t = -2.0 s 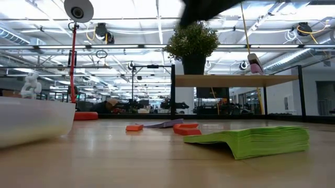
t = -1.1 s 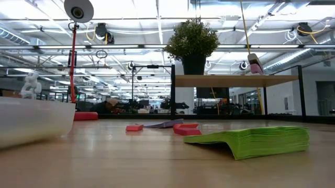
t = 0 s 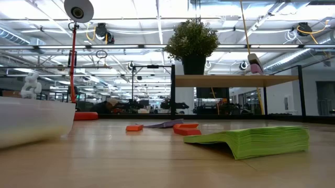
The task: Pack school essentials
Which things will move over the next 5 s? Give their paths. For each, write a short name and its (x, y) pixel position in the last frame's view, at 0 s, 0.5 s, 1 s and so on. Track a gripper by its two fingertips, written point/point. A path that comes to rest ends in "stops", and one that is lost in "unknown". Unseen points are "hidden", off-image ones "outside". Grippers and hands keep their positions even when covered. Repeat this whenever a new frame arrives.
robot's right gripper: outside outside outside outside outside outside outside outside outside outside outside/(325, 60)

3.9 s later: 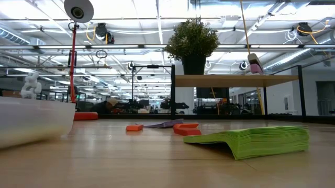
robot's right gripper: outside outside outside outside/(281, 6) outside outside outside outside outside/(242, 8) (278, 2)/(249, 30) (279, 5)/(249, 32)

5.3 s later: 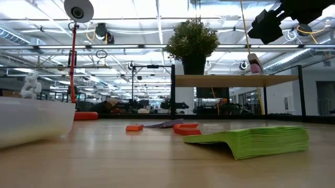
robot's left gripper: outside (40, 10)/(39, 7) (30, 63)/(20, 43) (104, 52)/(101, 30) (83, 95)/(81, 92) (46, 101)/(46, 101) (46, 101)/(46, 101) (46, 95)/(45, 94) (131, 6)/(131, 4) (151, 27)/(152, 26) (156, 30)/(157, 29)
robot's right gripper: (281, 6)/(250, 32) (280, 3)/(249, 30) (280, 3)/(249, 30) (274, 18)/(245, 41) (267, 24)/(240, 44) (266, 24)/(240, 44) (267, 24)/(240, 44) (267, 24)/(240, 44) (271, 42)/(250, 62) (235, 104)/(224, 102) (199, 117)/(190, 115)

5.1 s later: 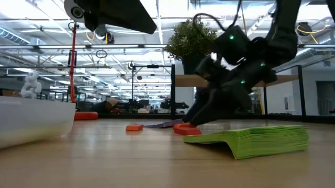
orange-red eraser: (186, 126) (186, 126) (185, 126) (194, 115) (202, 81) (205, 59) (199, 41) (188, 24) (182, 14) hidden hidden
robot's left gripper: (156, 31)/(157, 30) (155, 27)/(156, 25) (153, 23)/(154, 21) (154, 24)/(155, 22) (170, 49)/(175, 48) (191, 42)/(191, 58) (201, 38)/(201, 46) (200, 39)/(200, 41) (119, 1)/outside outside outside
robot's right gripper: (192, 122)/(185, 119) (195, 133)/(189, 130) (195, 133)/(192, 131) (197, 113)/(195, 113) (203, 79)/(200, 82) (210, 48)/(205, 55) (205, 37)/(201, 45) (208, 32)/(199, 48) (235, 29)/(217, 52) (238, 29)/(220, 52) (255, 23)/(231, 48)

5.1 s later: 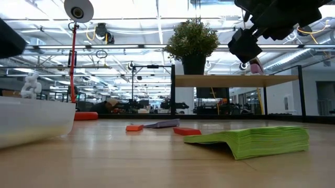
orange-red eraser: (187, 131) (187, 131) (187, 131) (187, 131) (187, 131) (187, 131) (182, 131) (177, 131) (175, 108) (174, 73) (174, 60)
robot's left gripper: outside outside (1, 94)/outside (100, 50)/(93, 39) (131, 45)/(136, 40) (140, 51)/(146, 47) (143, 50)/(149, 46) (141, 52)/(146, 47) (135, 33)/(135, 24) (147, 56)/(146, 54) (165, 62)/(168, 56)
robot's right gripper: (255, 22)/(231, 48) (256, 23)/(232, 49) (255, 23)/(232, 49) (238, 40)/(225, 55) (201, 95)/(204, 101) (184, 127)/(194, 123) (187, 140)/(194, 134) (185, 137)/(187, 134) (182, 115)/(182, 113) (186, 69)/(183, 70) (182, 58)/(179, 60)

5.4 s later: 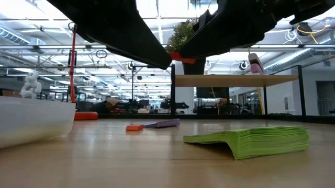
orange-red eraser: (174, 57) (165, 48) (36, 55) hidden hidden hidden hidden hidden hidden hidden hidden
robot's left gripper: (169, 65)/(170, 62) (157, 58)/(156, 55) (17, 64)/(1, 54) outside outside (56, 81)/(49, 69) (101, 66)/(103, 52) (120, 52)/(125, 37) (128, 42)/(132, 24) (164, 1)/outside outside
robot's right gripper: (181, 56)/(177, 58) (197, 35)/(184, 45) (255, 50)/(229, 59) (257, 67)/(232, 71) (291, 73)/(257, 80) outside outside outside outside outside outside

